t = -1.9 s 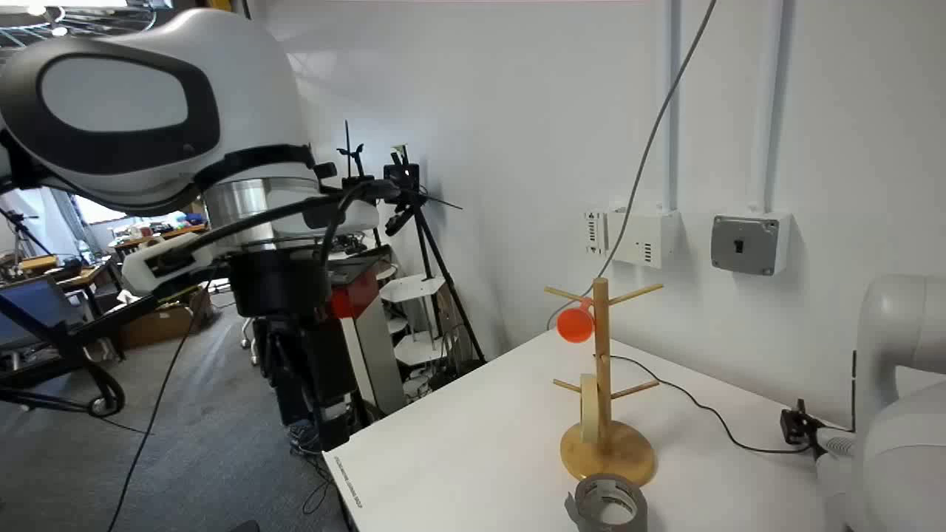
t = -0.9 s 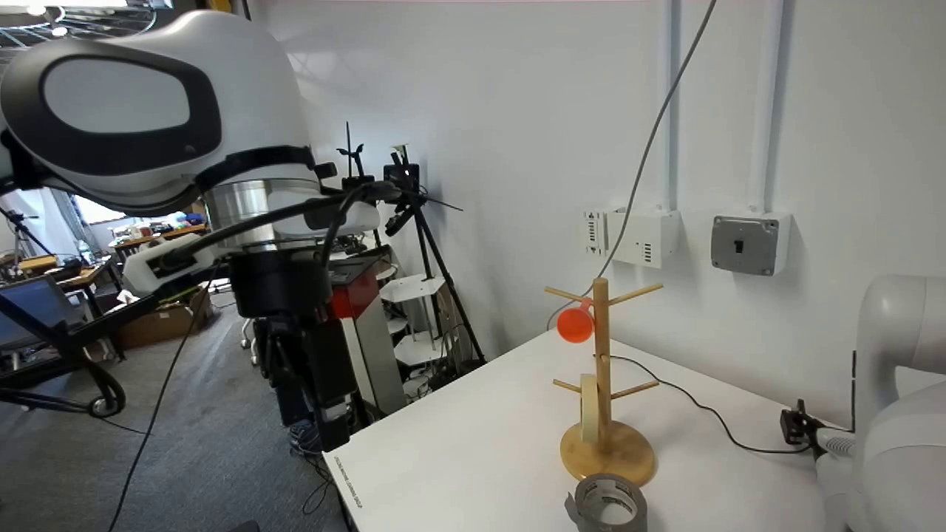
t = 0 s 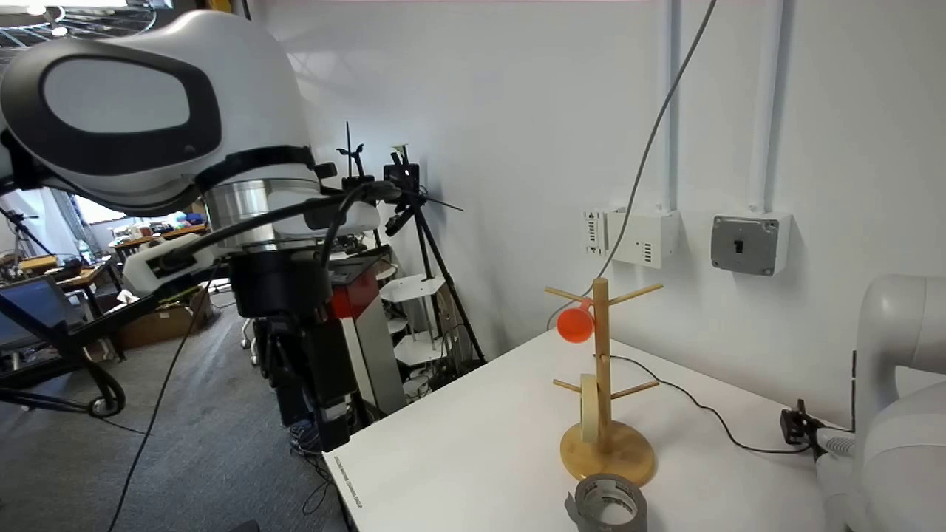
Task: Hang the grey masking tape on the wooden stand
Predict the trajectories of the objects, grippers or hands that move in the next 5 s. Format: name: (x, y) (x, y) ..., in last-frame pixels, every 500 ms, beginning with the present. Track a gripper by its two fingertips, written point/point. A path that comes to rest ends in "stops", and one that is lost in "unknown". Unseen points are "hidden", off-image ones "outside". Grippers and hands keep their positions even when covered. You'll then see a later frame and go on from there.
gripper: (337, 444)/(300, 422) (350, 447)/(312, 424) (398, 433)/(360, 404) (398, 433)/(360, 405) (400, 450)/(367, 417) (449, 473)/(423, 435) (505, 492)/(483, 445) (532, 485)/(508, 436) (531, 491)/(508, 441) (548, 510)/(524, 461) (567, 501)/(545, 452)

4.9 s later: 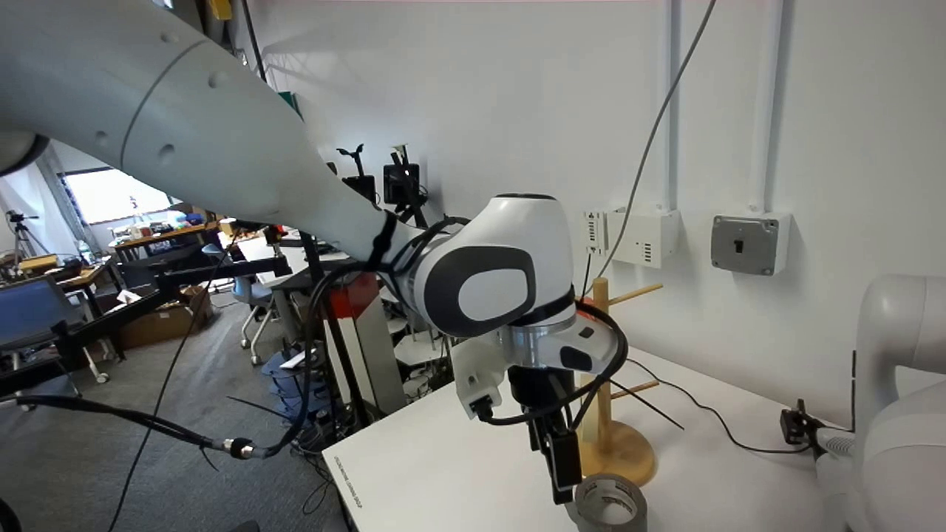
grey tape roll: (610, 508) (610, 508) (610, 508) (610, 508) (610, 508) (610, 508) (610, 508) (611, 509) (619, 514) (629, 515) (635, 507)
gripper: (564, 500)/(541, 452) (579, 504)/(556, 454) (578, 508)/(556, 458) outside/(567, 482) outside/(592, 506) outside/(602, 507) outside/(609, 527) outside outside outside outside

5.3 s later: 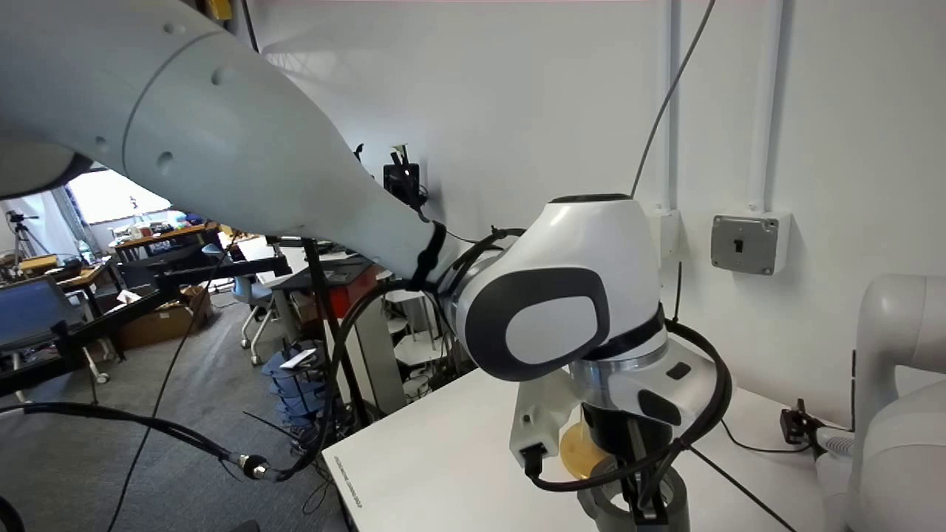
grey tape roll: (637, 499) (648, 473) (658, 449) (665, 427) (663, 405) (653, 384) (651, 380) stops
gripper: outside (660, 512)/(656, 498) (665, 487)/(661, 473) (670, 468)/(667, 455) (666, 442)/(663, 430) (658, 420)/(656, 408) (659, 419)/(656, 407) (657, 419)/(654, 406) (654, 422)/(651, 409) stops

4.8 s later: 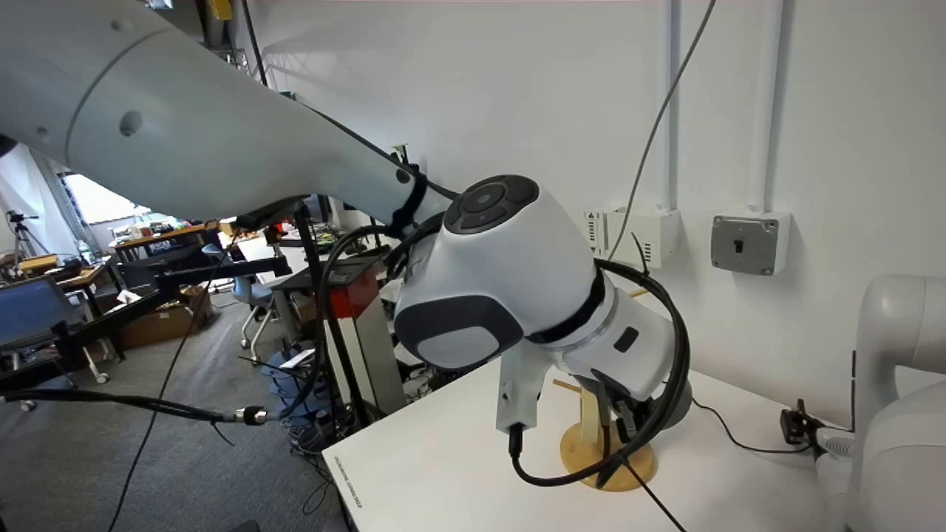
grey tape roll: (645, 384) (646, 373) (647, 366) hidden hidden hidden hidden hidden (606, 384) stops
gripper: (653, 425)/(650, 413) (661, 416)/(658, 404) (646, 403)/(642, 391) (617, 402)/(613, 390) (603, 393)/(599, 381) (604, 402)/(600, 391) (606, 412)/(602, 400) (607, 414)/(602, 402) (616, 426)/(598, 379) (623, 432)/(599, 370) (628, 427)/(593, 367)

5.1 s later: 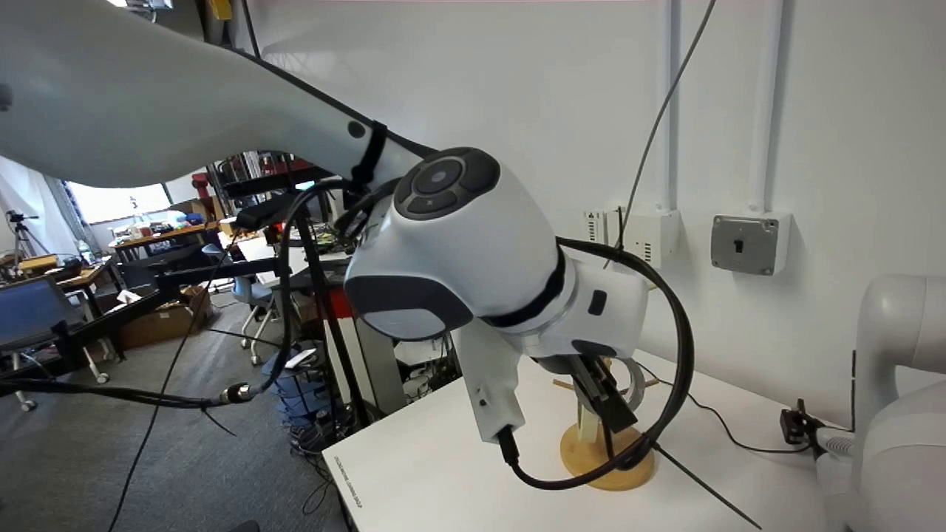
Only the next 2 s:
gripper: (621, 417)/(584, 359) (585, 381)/(545, 332) (553, 366)/(513, 321) (534, 371)/(496, 324) (533, 372)/(495, 325)

